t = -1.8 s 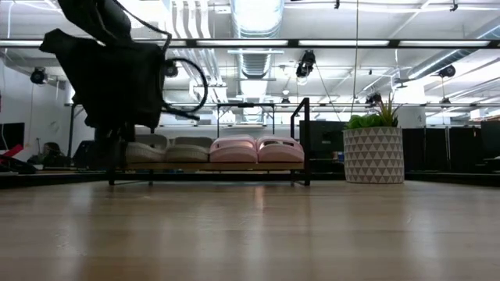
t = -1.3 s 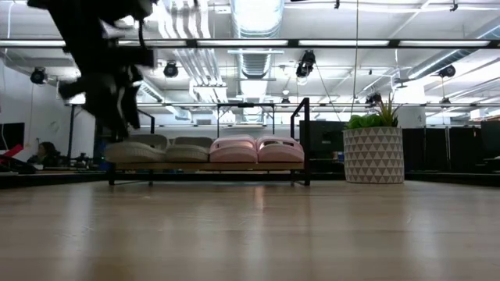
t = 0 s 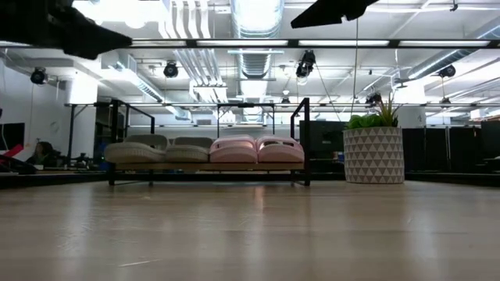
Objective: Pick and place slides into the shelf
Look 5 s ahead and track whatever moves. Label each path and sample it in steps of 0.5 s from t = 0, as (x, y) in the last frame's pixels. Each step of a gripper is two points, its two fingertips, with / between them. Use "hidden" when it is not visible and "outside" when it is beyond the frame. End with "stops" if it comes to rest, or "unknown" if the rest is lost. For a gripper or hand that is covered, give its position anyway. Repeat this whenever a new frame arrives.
robot's left gripper: (131, 40)/(131, 40) (117, 46)/(117, 46) (117, 66)/(117, 66) (119, 64)/(119, 64) (118, 72)/(118, 72) (117, 75)/(117, 75) (112, 79)/(112, 79) (116, 69)/(116, 69) (114, 73)/(114, 73) stops
robot's right gripper: (292, 27)/(292, 26) (303, 28)/(303, 29) (320, 26)/(320, 27) (352, 61)/(351, 61) (353, 61)/(353, 61) (387, 61)/(387, 61) (391, 69)/(391, 69) (391, 75)/(391, 75) (399, 69)/(399, 69) stops

